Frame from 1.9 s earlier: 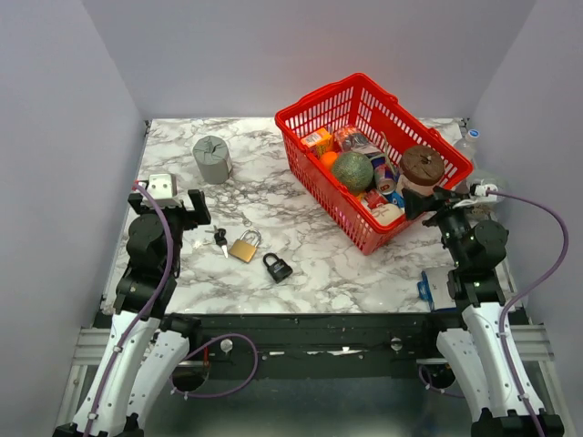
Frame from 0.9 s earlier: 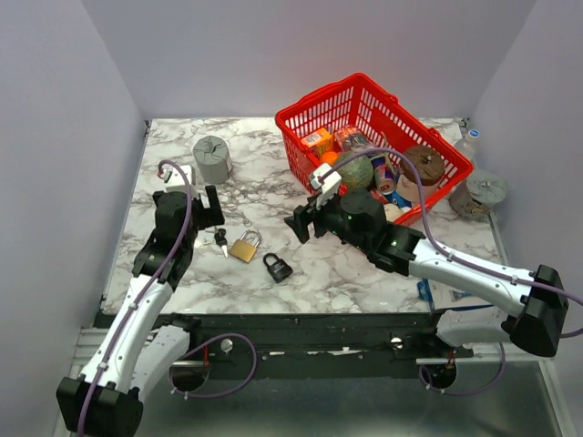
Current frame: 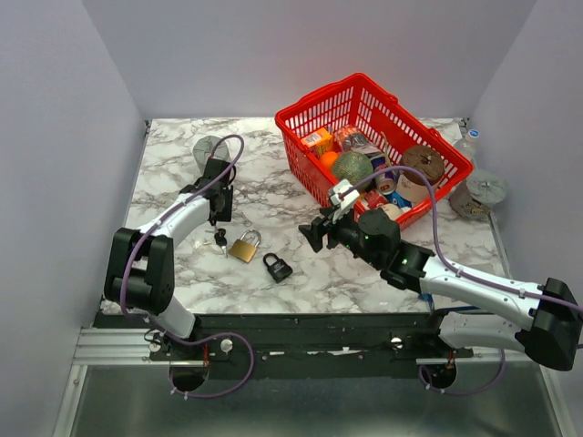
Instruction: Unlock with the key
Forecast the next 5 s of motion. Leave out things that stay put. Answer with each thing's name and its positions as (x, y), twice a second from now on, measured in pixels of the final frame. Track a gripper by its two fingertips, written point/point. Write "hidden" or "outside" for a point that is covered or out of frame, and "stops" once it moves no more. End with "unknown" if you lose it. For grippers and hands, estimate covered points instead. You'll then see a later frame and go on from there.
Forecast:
black-headed keys on a ring: (220, 239) (220, 239) (220, 239) (220, 228) (220, 216) (248, 219) (264, 223) (262, 223) (262, 223) (265, 225) (293, 212)
robot's left gripper: (212, 216)/(223, 217) (211, 226)/(223, 227) (215, 230)/(223, 231) (219, 233)/(219, 233) (218, 207)/(218, 207) (249, 206)/(249, 206) (264, 210)/(264, 210) (266, 210)/(266, 210) (267, 211)/(267, 211) (256, 199)/(273, 209) (258, 199)/(276, 214)
robot's right gripper: (299, 226)/(319, 210) (298, 226)/(319, 210) (298, 225)/(319, 210) (299, 225)/(319, 210) (299, 226)/(319, 211) (269, 232)/(285, 211) (259, 236)/(278, 214) (256, 225)/(272, 209) (255, 225)/(268, 210) (260, 223)/(265, 218) (291, 203)/(296, 200)

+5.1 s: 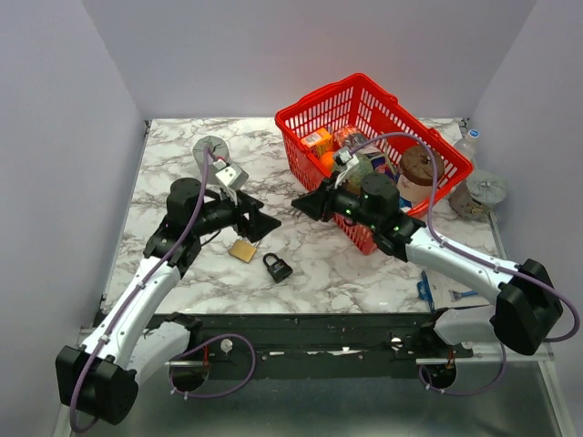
black-headed keys on a ring: (301, 208) (294, 224) (293, 226) (293, 227) (296, 229) (298, 231) (299, 236) (296, 243) (294, 252) stops
robot's left gripper: (265, 204)/(281, 221) (275, 213)/(286, 225) (279, 218)/(289, 230) (288, 230)/(288, 230) (292, 235)/(292, 235) (294, 239)/(294, 239) (295, 246)/(295, 246) (294, 256)/(294, 256) (293, 271)/(293, 271) (294, 268)/(294, 268) (295, 266)/(295, 266)
robot's right gripper: (293, 203)/(297, 200) (288, 217)/(291, 214) (287, 220)/(290, 218) (286, 221)/(289, 218) (289, 227)/(298, 218) (305, 237)/(318, 217) (302, 249)/(317, 225) (303, 257)/(317, 231) (293, 264)/(306, 239) (295, 263)/(305, 243) (293, 252)/(302, 238)

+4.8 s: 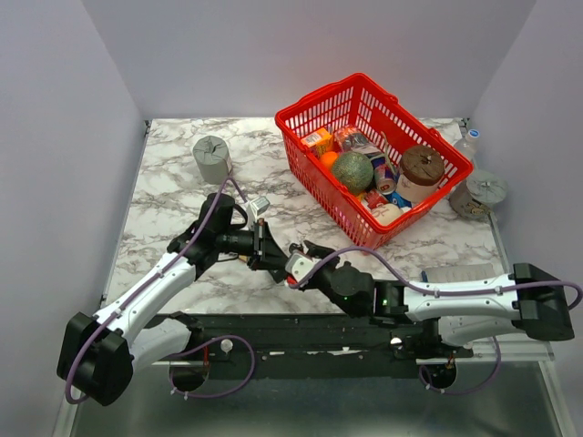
black-headed keys on a ring: (296, 249) (293, 246) (291, 244) (292, 241) (291, 245) (291, 254) (293, 260) (293, 265) hidden (304, 274) (304, 276)
robot's left gripper: (295, 266)/(295, 266) (295, 263)/(295, 263) (297, 261)/(297, 261) (297, 255)/(297, 255) (295, 259)/(295, 259) (295, 270)/(295, 270) (294, 275)/(294, 275) (294, 277)/(294, 277) (291, 280)/(297, 269) (284, 259)/(294, 251) (291, 236)/(301, 252)
robot's right gripper: (293, 257)/(303, 241) (291, 247)/(299, 236) (293, 241)/(293, 241) (298, 253)/(298, 253) (298, 256)/(305, 246) (290, 259)/(301, 241) (284, 264)/(294, 247) (284, 263)/(286, 259) (288, 264)/(288, 263) (300, 268)/(300, 268) (309, 261)/(309, 261)

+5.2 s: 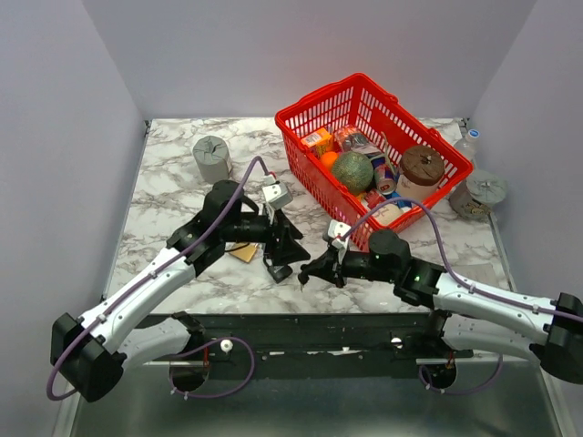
black-headed keys on a ring: (303, 277) (303, 284) (304, 286) (305, 285) (308, 288) (311, 285) (310, 266) (309, 260) (307, 258) (307, 255) (314, 253)
robot's left gripper: (304, 236)/(311, 255) (311, 247)/(316, 262) (310, 246)/(317, 266) (313, 257)/(317, 267) (316, 265)/(318, 271) (322, 268)/(322, 268) (305, 234)/(305, 234) (309, 238)/(309, 238) (310, 239)/(310, 239) (309, 237)/(309, 237) (292, 221)/(305, 235)
robot's right gripper: (305, 269)/(305, 269) (305, 280)/(305, 280) (305, 281)/(305, 281) (306, 280)/(306, 280) (309, 284)/(309, 284) (311, 285)/(312, 278) (311, 272)/(322, 246) (307, 263)/(319, 243) (302, 257)/(310, 244) (304, 252)/(304, 252) (312, 248)/(312, 248)

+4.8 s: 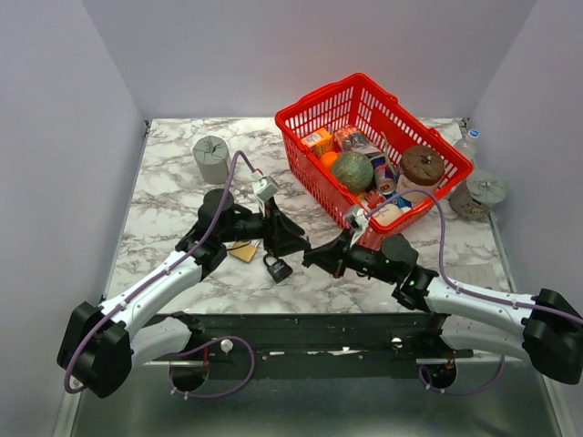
black-headed keys on a ring: (307, 254) (322, 251) (327, 252) (331, 253) (332, 253) (332, 252) (332, 252) (330, 257) (310, 258) (287, 258) (268, 255)
robot's left gripper: (305, 231)/(311, 243) (261, 213)/(283, 219) (257, 261)/(278, 254) (268, 266)/(289, 257) (276, 260)/(299, 256) (272, 266)/(298, 267) (276, 266)/(293, 267) (268, 248)/(286, 252) (253, 227)/(269, 236) (256, 192)/(275, 198) (257, 191)/(276, 197)
robot's right gripper: (305, 253)/(305, 253) (319, 246)/(319, 246) (324, 250)/(324, 250) (329, 249)/(329, 249) (330, 248)/(330, 248) (330, 248)/(330, 248) (330, 248)/(330, 248) (328, 252)/(328, 252) (322, 257)/(322, 257) (289, 268)/(289, 268) (267, 248)/(267, 248)

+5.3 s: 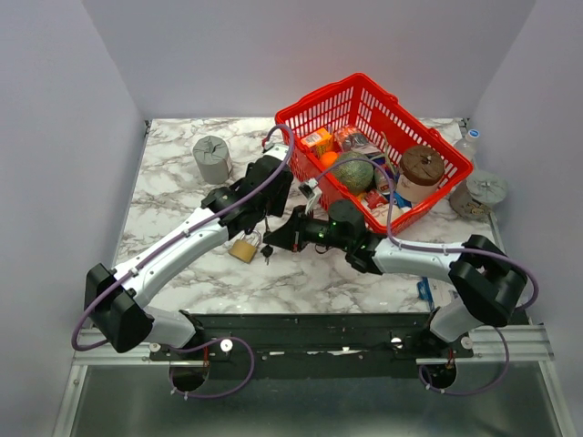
black-headed keys on a ring: (267, 245) (267, 241) (266, 239) (266, 238) (266, 236) (266, 234) (268, 231) (273, 231) (276, 235) stops
robot's left gripper: (259, 193)/(278, 199) (259, 194)/(279, 200) (260, 194)/(279, 200) (260, 193)/(280, 199) (261, 193)/(280, 199) (262, 191)/(281, 197) (263, 188)/(283, 194) (267, 191)/(285, 197) (270, 194)/(288, 200) stops
robot's right gripper: (264, 240)/(264, 240) (263, 239)/(263, 239) (264, 235)/(264, 235) (264, 232)/(264, 232) (264, 231)/(264, 231) (264, 227)/(264, 227) (266, 223)/(266, 223) (272, 225)/(272, 225) stops

